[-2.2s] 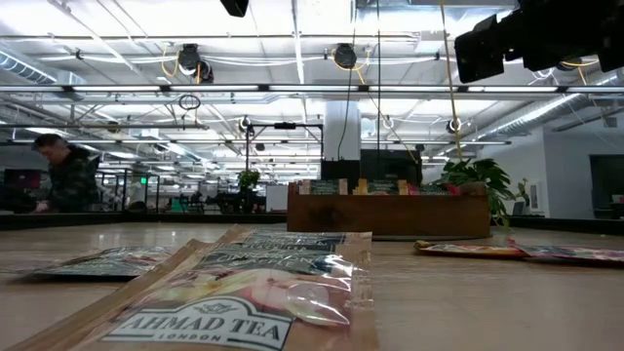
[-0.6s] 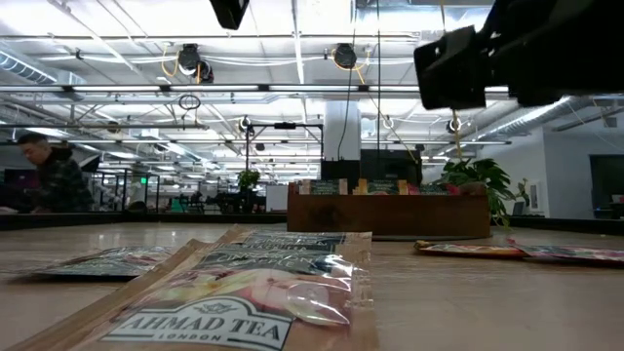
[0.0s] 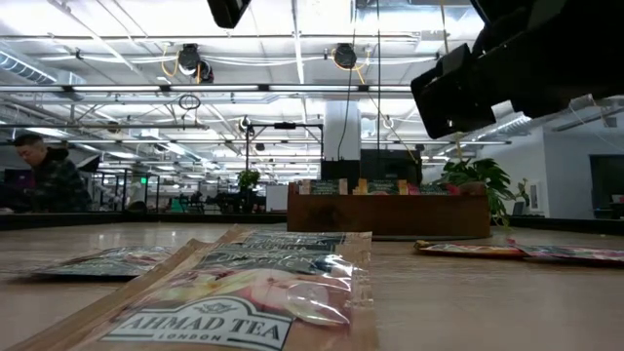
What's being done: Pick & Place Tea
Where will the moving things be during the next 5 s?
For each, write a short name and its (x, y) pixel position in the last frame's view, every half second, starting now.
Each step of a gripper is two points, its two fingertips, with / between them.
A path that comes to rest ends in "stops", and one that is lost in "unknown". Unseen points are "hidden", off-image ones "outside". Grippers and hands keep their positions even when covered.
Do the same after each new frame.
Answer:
tan cinnamon apple tea packet: (234, 298) (234, 298) (234, 298) (234, 298) (234, 298) (234, 298) (261, 298) (308, 293) (322, 287) (331, 294) (333, 301)
tan cinnamon apple tea packet: (288, 249) (288, 249) (288, 249) (288, 249) (288, 249) (288, 249) (301, 250) (330, 247) (353, 235) (369, 201) (342, 136)
robot's left gripper: outside outside outside (166, 76)/(158, 66) (227, 223)/(223, 220) (249, 192)/(245, 187) (230, 313)/(225, 313) (292, 310)/(291, 310) (297, 307)/(296, 307) (315, 282)/(314, 281) (336, 240)/(336, 238)
robot's right gripper: (460, 79)/(417, 102) (481, 68)/(434, 98) (451, 117)/(411, 151) (414, 186)/(379, 217) (405, 193)/(374, 223) (423, 193)/(387, 227) (419, 195)/(381, 224) (398, 247)/(370, 270) (417, 282)/(396, 292) (393, 213)/(393, 214) (367, 121)/(367, 121)

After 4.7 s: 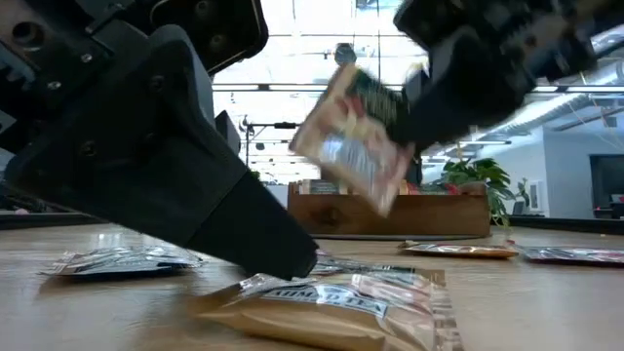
tan cinnamon apple tea packet: (354, 138) (334, 134) (327, 143) hidden hidden hidden (323, 198) stops
robot's left gripper: (319, 271)/(319, 270) (350, 209)/(349, 204) (350, 204)/(349, 199) (357, 208)/(357, 204) (356, 209)/(356, 205) (348, 223)/(347, 221) (361, 177)/(362, 169) (370, 79)/(372, 63) (364, 68)/(365, 53) (409, 116)/(414, 103) (464, 77)/(471, 66)
robot's right gripper: (379, 144)/(379, 145) (348, 132)/(348, 132) (335, 143)/(335, 143) (334, 191)/(334, 191) (331, 185)/(330, 181) (306, 146)/(308, 143) (344, 130)/(343, 130) (548, 107)/(548, 107) (505, 109)/(504, 109) outside outside

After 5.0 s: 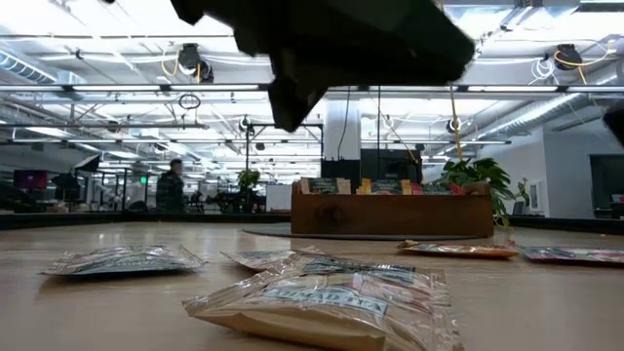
red strawberry tea packet: hidden hidden hidden (603, 269) (548, 272) (529, 269) (516, 269) (512, 266) (488, 263) (472, 260) (455, 256)
robot's left gripper: (464, 77)/(471, 66) (487, 154)/(496, 146) (479, 182)/(487, 175) (478, 180)/(486, 174) (474, 187)/(481, 181) (454, 215)/(461, 210) (446, 210)/(467, 196) (406, 247)/(449, 226) (402, 252)/(445, 230) (404, 257)/(446, 233) (408, 254)/(450, 230)
robot's right gripper: outside outside outside outside outside outside outside (564, 277)/(564, 277) (567, 329)/(567, 329) (554, 344)/(554, 344) (521, 330)/(521, 330)

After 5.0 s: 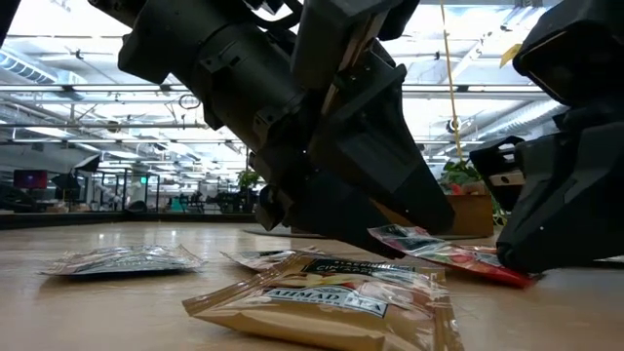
red strawberry tea packet: (455, 256) (475, 243) (495, 229) (492, 178) (488, 126) (485, 75) (494, 78) (495, 81) (480, 91) (454, 129) (439, 160)
robot's left gripper: (408, 254)/(450, 230) (416, 242)/(435, 233) (448, 206)/(449, 205) (440, 95)/(441, 95) (462, 39)/(462, 39) (464, 48)/(464, 48) (470, 49)/(470, 49) (468, 62)/(476, 58) outside (363, 42)/(365, 40) (346, 109)/(349, 109)
robot's right gripper: (521, 330)/(521, 330) (518, 328)/(518, 328) (520, 209)/(520, 209) outside (509, 32)/(472, 62) (503, 26)/(472, 54) (480, 58)/(464, 71) (489, 48)/(489, 48) (478, 52)/(478, 52) (447, 105)/(447, 105) (434, 157)/(434, 157)

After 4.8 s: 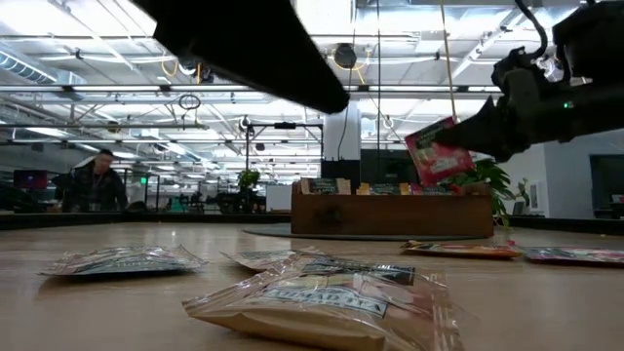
red strawberry tea packet: (439, 152) (440, 173) (441, 194) (442, 198) stops
robot's left gripper: (349, 105)/(351, 104) (349, 107)/(349, 107) (350, 109)/(353, 108) (351, 110)/(352, 110) (356, 115)/(356, 115) (372, 121)/(376, 121) (381, 122)/(386, 121) (377, 135)/(381, 133) (381, 165)/(386, 164) (388, 221)/(394, 222) (391, 218)/(397, 219)
robot's right gripper: (435, 144)/(435, 144) (436, 172)/(436, 172) (436, 177)/(438, 179) (429, 153)/(433, 157) (404, 166)/(404, 166) (424, 162)/(424, 162) (440, 182)/(440, 182) (437, 119)/(437, 119) (527, 162)/(527, 162) (410, 241)/(410, 241) (405, 253)/(405, 253)

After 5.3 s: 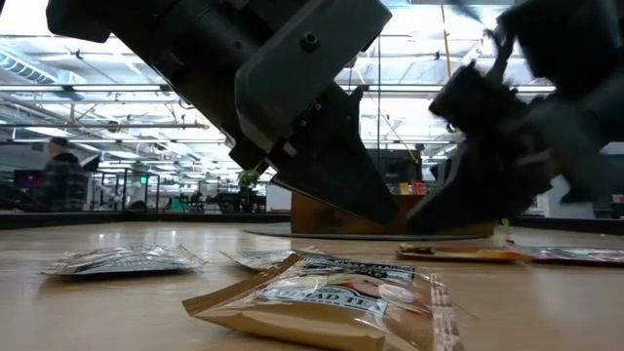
orange tea packet: (463, 253) (464, 253) (473, 256) (493, 256) (497, 255) (479, 240) (477, 234) stops
pink and purple tea packet: (575, 254) (575, 254) (578, 254) (593, 257) (597, 257) (604, 257) stops
robot's left gripper: (391, 218)/(397, 219) (392, 217)/(398, 219) (406, 215)/(412, 215) (407, 222)/(414, 221) (408, 219)/(415, 219) (422, 220)/(429, 218) (430, 211)/(448, 205) (419, 217)/(449, 197) (434, 206)/(452, 192) (435, 221)/(454, 211) (457, 227)/(470, 216)
robot's right gripper: (399, 240)/(399, 240) (440, 205)/(440, 205) (472, 253)/(472, 253) (531, 255)/(531, 255) (518, 204)/(518, 204) (502, 299)/(502, 299) outside outside stops

